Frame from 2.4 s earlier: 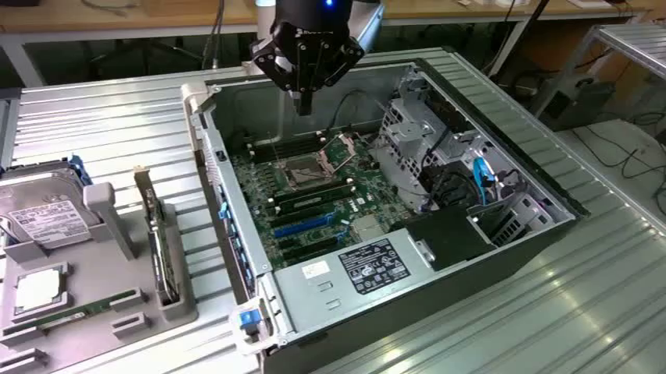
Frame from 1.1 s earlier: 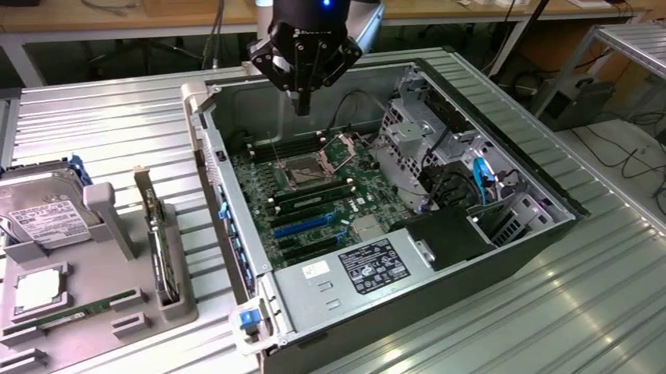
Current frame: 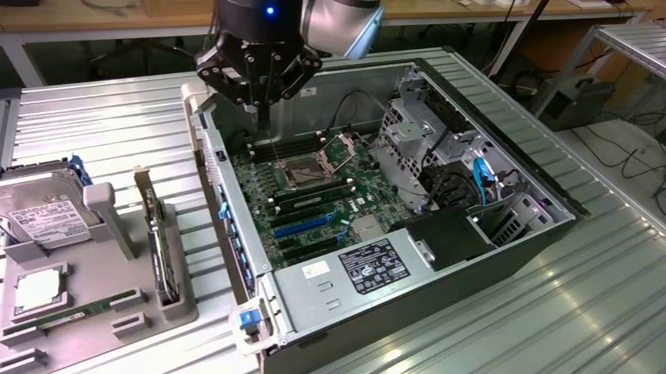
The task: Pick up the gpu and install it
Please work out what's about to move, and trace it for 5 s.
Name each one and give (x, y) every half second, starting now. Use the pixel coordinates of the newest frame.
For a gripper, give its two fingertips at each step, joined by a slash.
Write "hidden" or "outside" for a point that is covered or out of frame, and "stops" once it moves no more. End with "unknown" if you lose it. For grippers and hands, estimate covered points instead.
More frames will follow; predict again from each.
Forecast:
black two-finger gripper: (260, 129)/(267, 128) (243, 139)/(250, 138) (225, 149)/(233, 148) (208, 159)/(216, 158) (185, 169)/(194, 168) (162, 180)/(171, 178) (139, 190)/(149, 188) (125, 196)/(135, 194) (125, 196)/(135, 194) (122, 197)/(139, 194) (114, 200)/(147, 192)

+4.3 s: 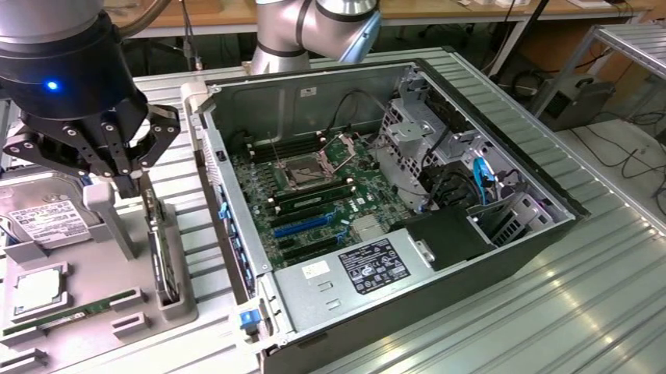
black two-finger gripper: (125, 196)/(135, 194) (117, 199)/(144, 193) (113, 204)/(150, 196) (113, 213)/(152, 205) (117, 222)/(155, 214) (121, 229)/(158, 221) (124, 235)/(160, 226) (126, 238)/(162, 230) (128, 242)/(164, 234) (130, 246)/(166, 238) (132, 249)/(168, 242)

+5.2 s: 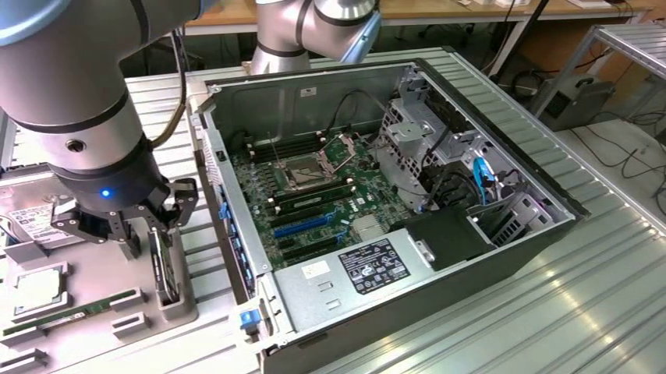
black two-finger gripper: (133, 250)/(168, 243) (135, 253)/(170, 246) (136, 254)/(170, 247) (136, 255)/(171, 247) (136, 255)/(171, 247) (136, 255)/(171, 247) (136, 256)/(171, 248) (142, 255)/(168, 249) stops

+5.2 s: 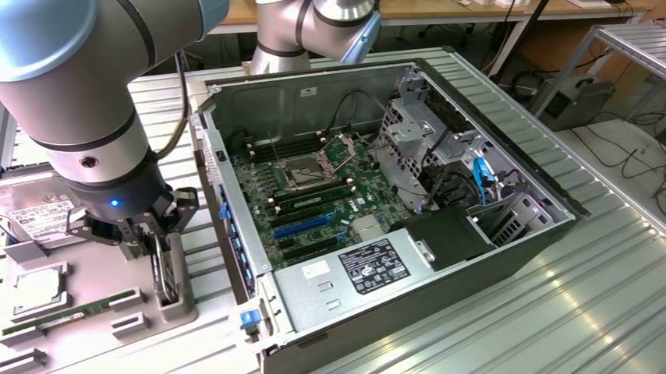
graphics card: (159, 250) (159, 249) (158, 247) (156, 243) (153, 238) (148, 228) (144, 215) (141, 199) (138, 183) (147, 162) (166, 141)
black two-finger gripper: (147, 255)/(166, 249) (146, 253)/(166, 248) (145, 251)/(165, 246) (142, 248)/(164, 243) (139, 243)/(161, 238) (135, 233)/(157, 228) (130, 220)/(154, 214) (126, 203)/(151, 197) (122, 186)/(149, 180) (132, 165)/(159, 159) (152, 144)/(179, 138)

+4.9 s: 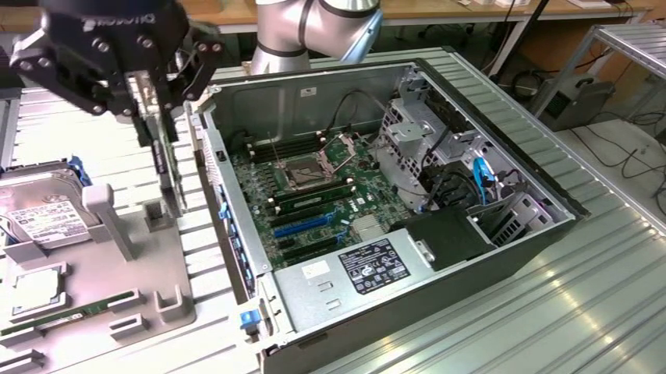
graphics card: (161, 143) (186, 131) (212, 125) (240, 124) (259, 126) (278, 129) (298, 131) (322, 131) (335, 131) (341, 132) (347, 133)
black two-finger gripper: (147, 146)/(174, 140) (171, 133)/(198, 128) (199, 125)/(224, 120) (229, 121)/(252, 116) (249, 121)/(270, 117) (268, 122)/(289, 117) (289, 123)/(308, 118) (314, 124)/(330, 119) (328, 125)/(342, 120) (334, 126)/(348, 121) (341, 128)/(354, 121)

